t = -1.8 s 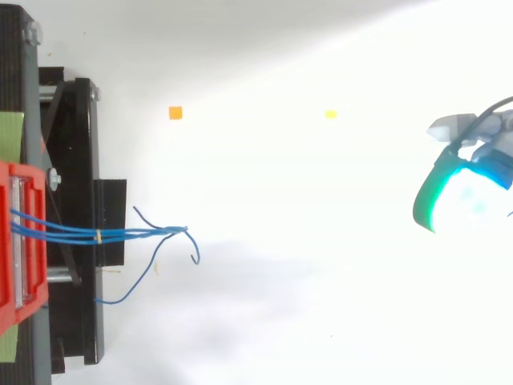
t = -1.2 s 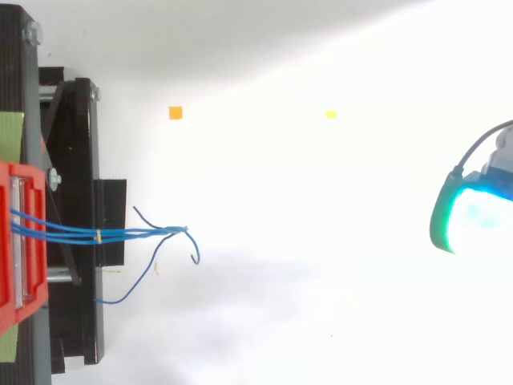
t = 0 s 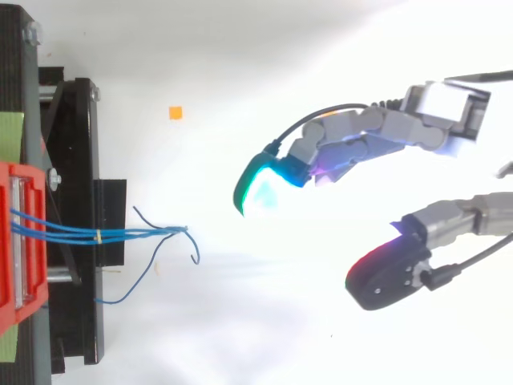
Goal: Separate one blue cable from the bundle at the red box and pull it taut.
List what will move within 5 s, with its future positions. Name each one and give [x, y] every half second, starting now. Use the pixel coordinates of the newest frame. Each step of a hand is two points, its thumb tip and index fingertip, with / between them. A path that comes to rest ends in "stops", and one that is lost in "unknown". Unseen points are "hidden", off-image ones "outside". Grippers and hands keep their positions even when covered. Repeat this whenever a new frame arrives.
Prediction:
robot hand with glowing fingertips: [346, 285]/[251, 215] [299, 272]/[214, 203] [251, 264]/[178, 197] [203, 272]/[144, 209] [162, 284]/[113, 226] [148, 310]/[93, 261] [140, 320]/[82, 279] [136, 300]/[87, 273] [134, 296]/[87, 273] [135, 287]/[90, 269] [136, 278]/[94, 265]

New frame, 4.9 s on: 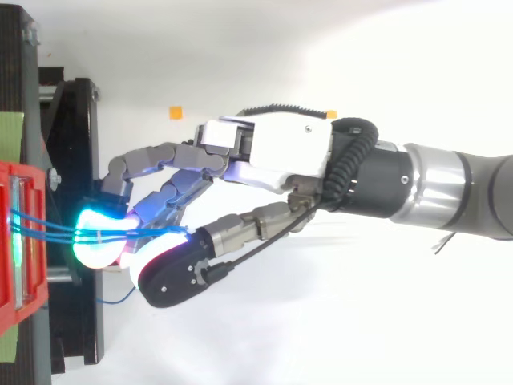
blue cable: [113, 231] [113, 232] [113, 232] [113, 233] [114, 233] [115, 233] [117, 238] [119, 244] stops
blue cable: [124, 234] [124, 235] [124, 236] [124, 236] [125, 236] [125, 236] [126, 242] [126, 249] stops
blue cable: [139, 237] [139, 237] [139, 238] [139, 238] [140, 238] [141, 238] [142, 245] [143, 251] [144, 254] stops
robot hand with glowing fingertips: [136, 278]/[94, 264] [135, 278]/[95, 270] [133, 277]/[97, 277] [131, 272]/[94, 275] [131, 268]/[92, 270] [131, 263]/[91, 265] [127, 261]/[94, 272] [137, 269]/[99, 279] [137, 277]/[106, 283] [137, 284]/[112, 286] [143, 291]/[120, 287]

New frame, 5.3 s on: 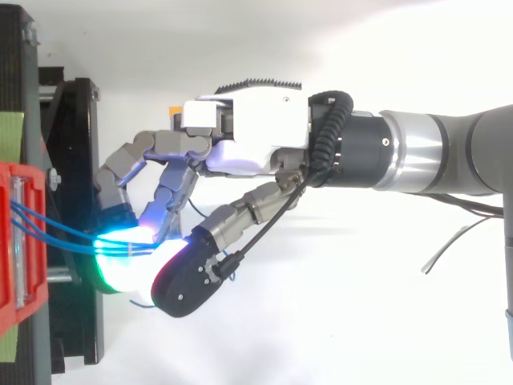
blue cable: [125, 244] [126, 243] [126, 242] [127, 241] [127, 241] [125, 239] [130, 245] [128, 242] [125, 236] stops
blue cable: [130, 251] [130, 250] [130, 249] [131, 248] [131, 249] [129, 246] [132, 253] [131, 250] [128, 244] stops
blue cable: [147, 253] [147, 252] [147, 251] [147, 249] [147, 252] [145, 250] [149, 253] [147, 253] [144, 248] [144, 244] [144, 243]
robot hand with glowing fingertips: [147, 295]/[128, 287] [150, 299]/[129, 286] [152, 303]/[130, 284] [154, 306]/[131, 283] [135, 253]/[130, 284] [140, 294]/[128, 284] [158, 313]/[127, 288] [135, 276]/[127, 286] [133, 283]/[132, 277] [133, 270]/[135, 274] [124, 272]/[135, 273]

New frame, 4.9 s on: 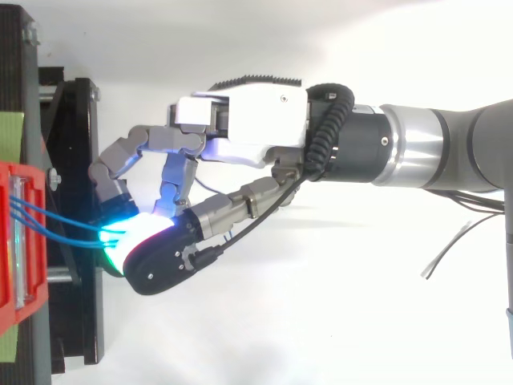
blue cable: [126, 233] [127, 234] [125, 239] [123, 245] [122, 250] [123, 255] [125, 255] [127, 250] [127, 247] [128, 247] [131, 254]
blue cable: [129, 240] [130, 242] [129, 247] [127, 253] [126, 257] [126, 261] [126, 266] [127, 270] [127, 269] [128, 272] [129, 282]
blue cable: [144, 243] [145, 244] [143, 250] [141, 256] [140, 261] [140, 265] [140, 271] [141, 274] [141, 273] [142, 276] [143, 284]
robot hand with glowing fingertips: [121, 268]/[135, 273] [136, 291]/[135, 273] [133, 288]/[127, 275] [127, 280]/[118, 277] [127, 280]/[116, 278] [132, 285]/[117, 278] [141, 295]/[122, 277] [150, 301]/[132, 272] [149, 298]/[140, 268] [150, 301]/[142, 269] [165, 316]/[146, 278]

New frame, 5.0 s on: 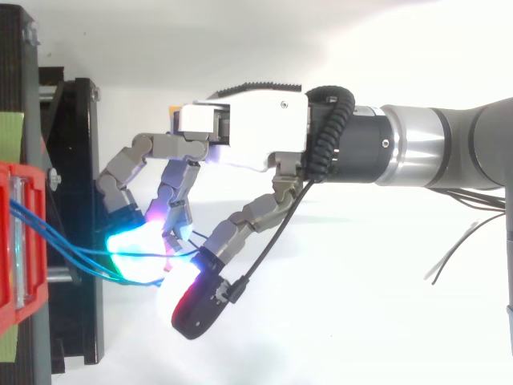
blue cable: [131, 254] [131, 255] [131, 264] [131, 262] [131, 260] [131, 259] [131, 258] [135, 260] [150, 271] [164, 261] [178, 228]
blue cable: [129, 282] [129, 284] [128, 294] [127, 296] [127, 295] [127, 295] [127, 296] [128, 295] [129, 301] [122, 280] [109, 288]
blue cable: [143, 284] [143, 287] [143, 300] [141, 302] [141, 300] [141, 300] [141, 301] [141, 301] [143, 308] [134, 293] [126, 297]
robot hand with glowing fingertips: [165, 316]/[146, 278] [163, 318]/[147, 280] [170, 326]/[144, 289] [150, 305]/[137, 292] [139, 299]/[138, 290] [141, 299]/[139, 290] [134, 287]/[140, 290] [141, 290]/[147, 291] [175, 299]/[181, 296] [206, 291]/[207, 285] [240, 260]/[227, 263]

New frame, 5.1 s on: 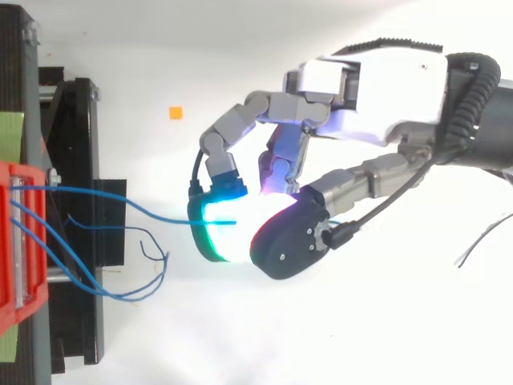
blue cable: [180, 221] [180, 220] [174, 226] [171, 229] [167, 231] [171, 231] [174, 229] [176, 229] [175, 238] [175, 241] [175, 242]
robot hand with glowing fingertips: [247, 253]/[231, 258] [244, 243]/[227, 260] [236, 239]/[218, 251] [228, 239]/[213, 246] [220, 240]/[209, 242] [226, 236]/[213, 249] [231, 229]/[219, 253] [235, 224]/[226, 256] [234, 236]/[227, 264] [234, 243]/[226, 265] [233, 245]/[226, 265]

